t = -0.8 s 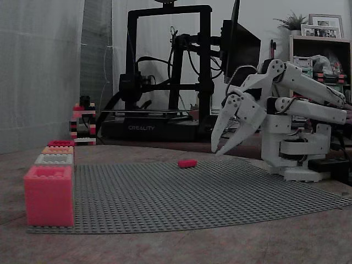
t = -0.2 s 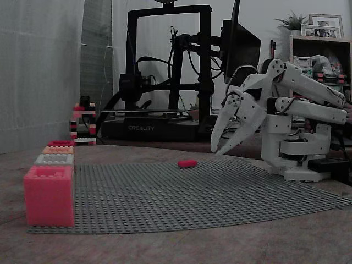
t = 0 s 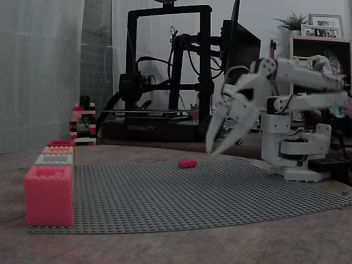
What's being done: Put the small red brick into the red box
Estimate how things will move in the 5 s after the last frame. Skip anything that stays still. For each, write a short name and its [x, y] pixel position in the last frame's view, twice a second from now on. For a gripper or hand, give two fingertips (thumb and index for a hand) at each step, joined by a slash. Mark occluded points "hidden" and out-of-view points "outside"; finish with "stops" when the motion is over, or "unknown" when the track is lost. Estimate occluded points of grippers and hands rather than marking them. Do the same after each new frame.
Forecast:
small red brick: [187, 163] [187, 163] [187, 163] [187, 163] [181, 158] [175, 152] [101, 111] [66, 124] hidden hidden hidden
human hand on the left: outside [306, 106]/[303, 111] [303, 109]/[300, 114] [300, 111]/[298, 116] [297, 106]/[295, 111] [293, 101]/[291, 106] [279, 89]/[276, 95] [259, 95]/[254, 103] [259, 96]/[255, 104] [272, 87]/[268, 93] [300, 94]/[297, 101]
human hand on the right: [342, 97]/[339, 101] [326, 82]/[321, 88] [325, 82]/[320, 88] [323, 82]/[320, 88] [323, 82]/[319, 88] [322, 82]/[319, 88] [322, 79]/[313, 85] [315, 81]/[307, 88] [315, 81]/[307, 88] [321, 78]/[313, 85] [340, 83]/[331, 88]
gripper: [211, 155]/[211, 155] [196, 140]/[195, 140] [200, 153]/[190, 151] [194, 161]/[186, 160] [191, 165]/[183, 164] [181, 157]/[177, 156] [108, 115]/[105, 111] [69, 127]/[66, 123] [66, 138]/[62, 133] [69, 139]/[68, 138] [128, 114]/[128, 114]

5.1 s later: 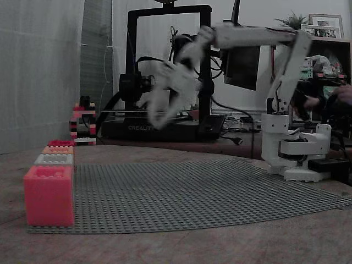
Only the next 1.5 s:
human hand on the left: [305, 97]/[303, 104] [306, 109]/[305, 117] outside outside
human hand on the right: [344, 85]/[334, 90] [347, 99]/[341, 103] [347, 103]/[342, 107] [347, 107]/[343, 111]
gripper: [152, 126]/[152, 126] [211, 150]/[211, 150] [219, 158]/[219, 158] [218, 156]/[218, 156]

